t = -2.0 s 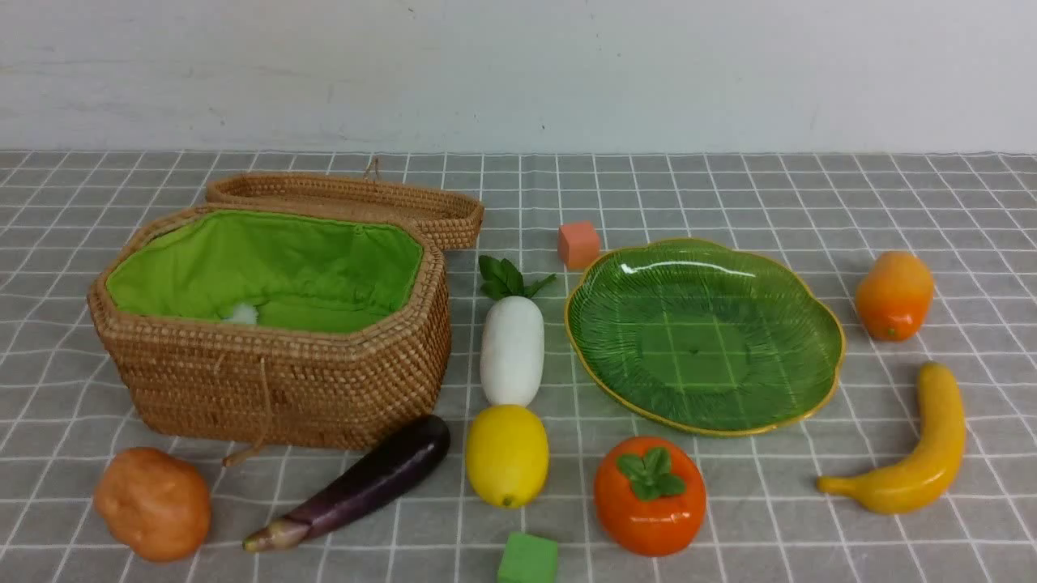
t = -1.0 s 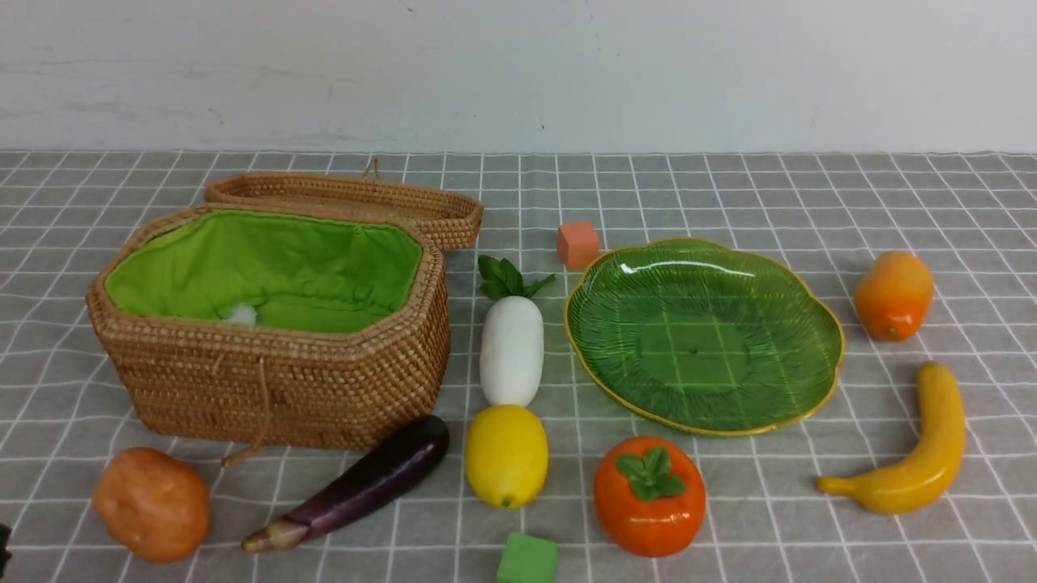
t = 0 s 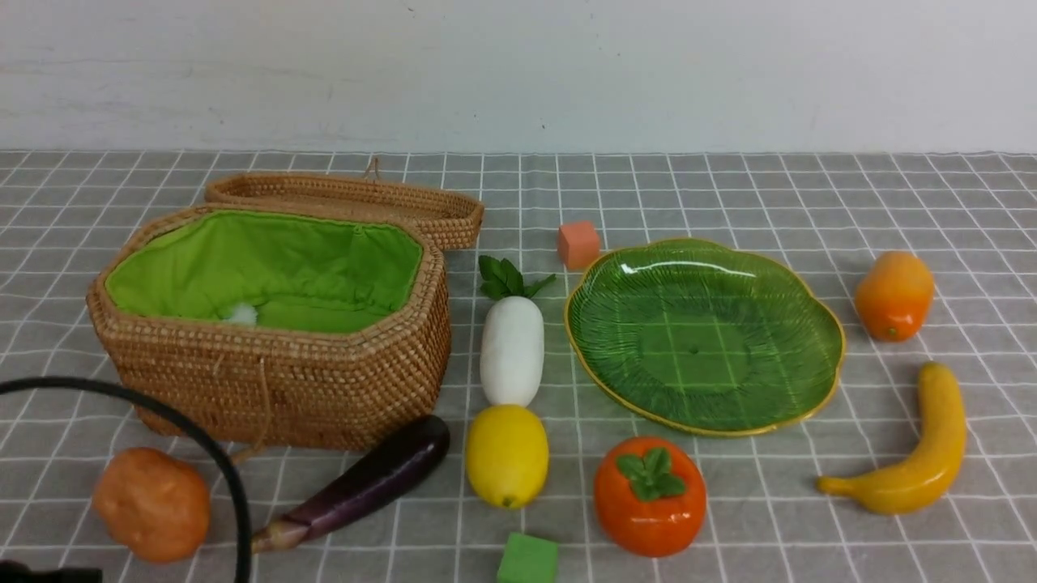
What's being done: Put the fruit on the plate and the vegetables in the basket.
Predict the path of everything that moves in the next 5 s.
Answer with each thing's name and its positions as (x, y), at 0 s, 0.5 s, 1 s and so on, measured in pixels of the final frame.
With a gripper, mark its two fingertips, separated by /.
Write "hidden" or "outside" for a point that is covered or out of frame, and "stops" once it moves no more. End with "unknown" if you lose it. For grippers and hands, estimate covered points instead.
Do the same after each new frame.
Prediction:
brown potato: (152, 504) (152, 504) (155, 505) (157, 507) (146, 508) (136, 510) (125, 512) (129, 536) (134, 543) (116, 534) (99, 526)
robot's left gripper: outside (141, 558)/(141, 558) (72, 533)/(154, 502) (78, 512)/(177, 475) (88, 494)/(181, 460) (108, 506)/(199, 476) (62, 510)/(160, 470) (71, 547)/(166, 511) (91, 553)/(183, 521) (82, 562)/(176, 528) (29, 518)/(138, 486)

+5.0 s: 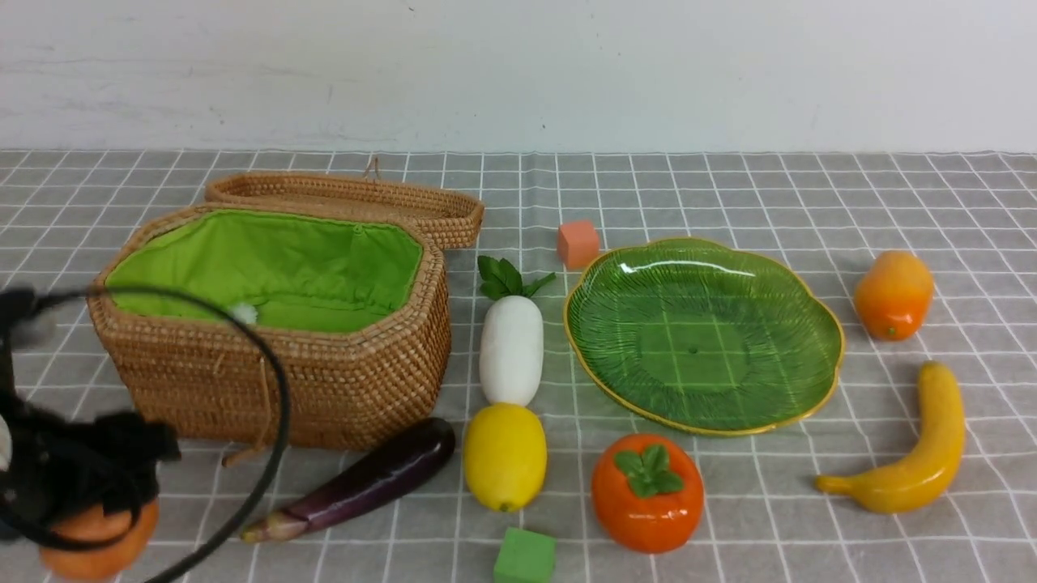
brown potato: (99, 526) (259, 233) (334, 313) (300, 310) (266, 307) (253, 306) (253, 306) (253, 306) (253, 306) hidden hidden
purple eggplant: (360, 483) (360, 483) (360, 483) (360, 483) (360, 483) (359, 482) (366, 465) (305, 278) (288, 280) hidden hidden
robot's left gripper: (29, 518)/(138, 486) (210, 196)/(300, 209) (256, 205)/(349, 221) (259, 230)/(277, 233) (296, 518)/(316, 531) (290, 498)/(341, 538) (306, 514)/(334, 540) (219, 256)/(255, 292) (172, 246)/(228, 297) (300, 313)/(325, 328) (485, 477)/(545, 506)
robot's right gripper: outside outside outside outside outside outside outside (1034, 568)/(1035, 536) (1024, 437)/(1030, 410) outside outside

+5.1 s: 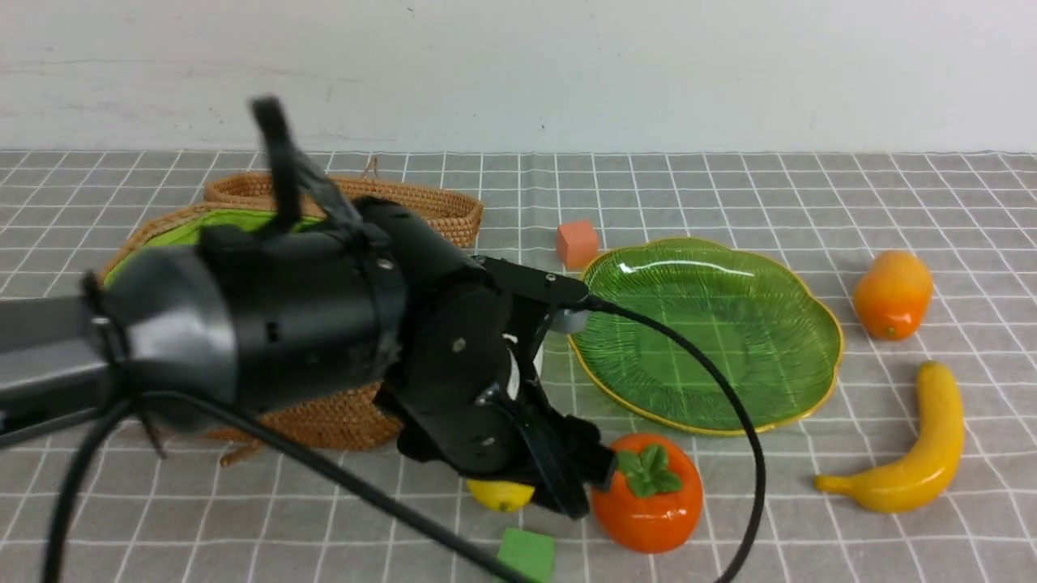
yellow lemon: (506, 457) (517, 463) (522, 424) (580, 386) (639, 348) (678, 325) stops
white radish with green leaves: (512, 342) (512, 342) hidden hidden hidden (512, 342) (512, 342) (513, 335) (500, 283) (373, 157) (279, 241)
robot's left gripper: (477, 461)/(561, 492) (478, 472)/(558, 499) (477, 444)/(551, 465) (671, 317)/(742, 340) (635, 294)/(714, 323) (514, 325)/(563, 342) (491, 336)/(554, 360) (482, 354)/(539, 376) (512, 286)/(575, 311) (316, 158)/(362, 220) (244, 228)/(275, 288)

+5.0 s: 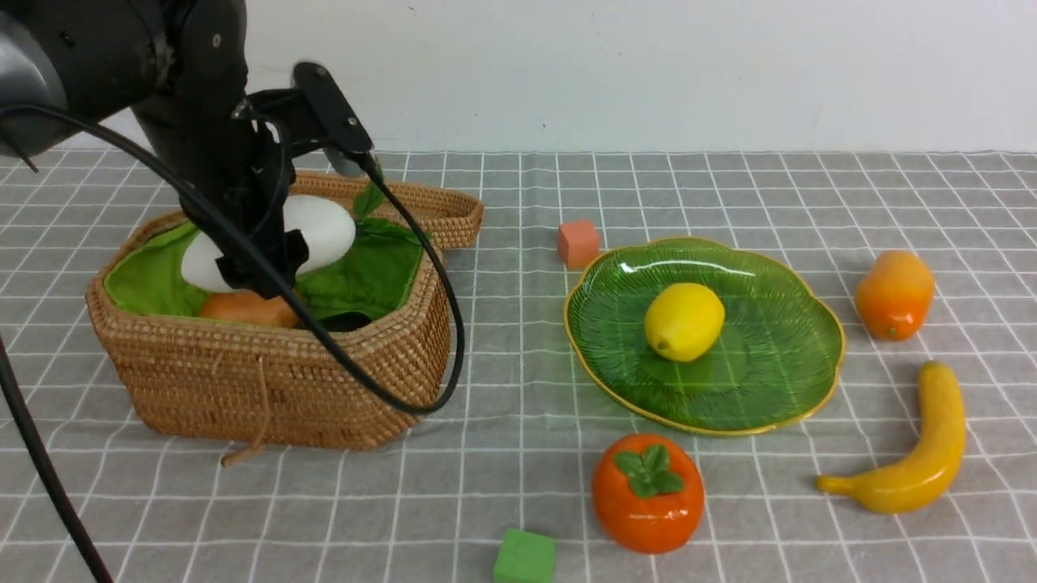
white radish with green leaves: (279, 241) (307, 316) (316, 325) stops
red-orange persimmon: (648, 492) (648, 492) (648, 492) (648, 492) (628, 495) (615, 500) (668, 452) (757, 366) (780, 348) (773, 359) (781, 358)
yellow banana: (919, 455) (919, 455) (919, 455) (919, 455) (919, 455) (919, 455) (919, 455) (919, 455) (920, 455) (929, 451) (918, 387)
robot's left gripper: (244, 228)/(275, 288) (247, 181)/(287, 202) (167, 402)/(167, 402) (94, 524)/(94, 524) (98, 568)/(98, 568) (98, 569)/(98, 569) (102, 516)/(102, 516) (109, 540)/(109, 540) (111, 551)/(111, 551) stops
robot's right gripper: outside outside (724, 501)/(780, 493) (641, 474)/(715, 481) (607, 483)/(678, 501) (586, 503)/(644, 511) (673, 348)/(730, 361) (720, 332)/(789, 344) (939, 402)/(1018, 424) (908, 458)/(974, 482) (921, 382)/(965, 395)

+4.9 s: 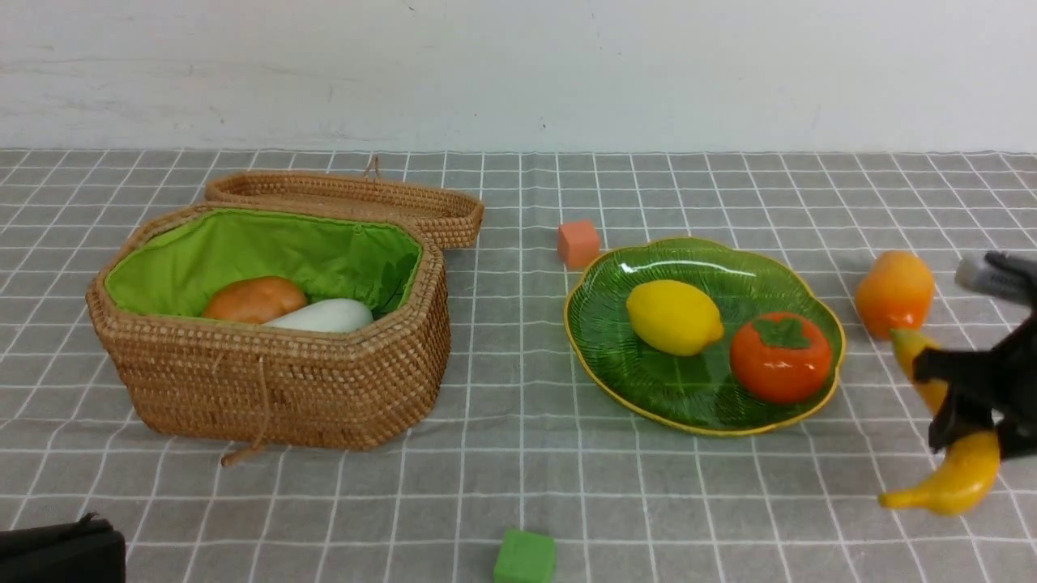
yellow banana: (951, 431) (810, 248) (770, 230) (734, 253) (708, 281) (698, 291) stops
orange mango: (894, 295) (894, 295) (894, 295) (894, 295) (894, 295) (903, 264) (916, 213) (930, 162) (781, 288) (693, 367) (691, 372)
robot's left gripper: (111, 554)/(112, 555) (112, 563)/(113, 563) (113, 580)/(114, 581) (106, 512)/(107, 513) (105, 510)/(106, 511) (95, 464)/(97, 466) (94, 463)/(97, 465) (95, 466)/(98, 468) (102, 532)/(105, 536) (109, 557)/(113, 561) (111, 567)/(115, 572)
robot's right gripper: (931, 441)/(976, 454) (800, 246)/(828, 226) (768, 249)/(779, 221) (739, 261)/(753, 233) (822, 204)/(875, 184) (864, 264)/(928, 289) (861, 273)/(919, 286) (853, 154)/(925, 151) (649, 324)/(683, 276) (640, 387)/(669, 340) (661, 366)/(695, 313)

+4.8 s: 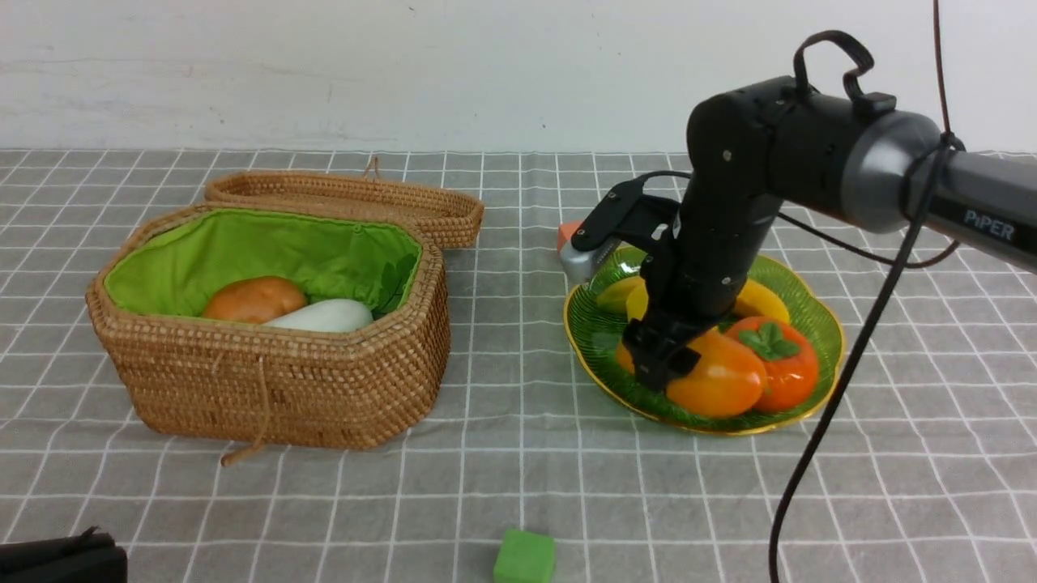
yellow lemon: (669, 314) (687, 309) (698, 306) stops
robot's left gripper: (111, 567)/(115, 572) (97, 537)/(100, 541) outside outside outside outside outside outside outside stops
robot's right gripper: (649, 382)/(681, 329) (708, 281)/(742, 252) (995, 524)/(1006, 520) outside outside outside stops

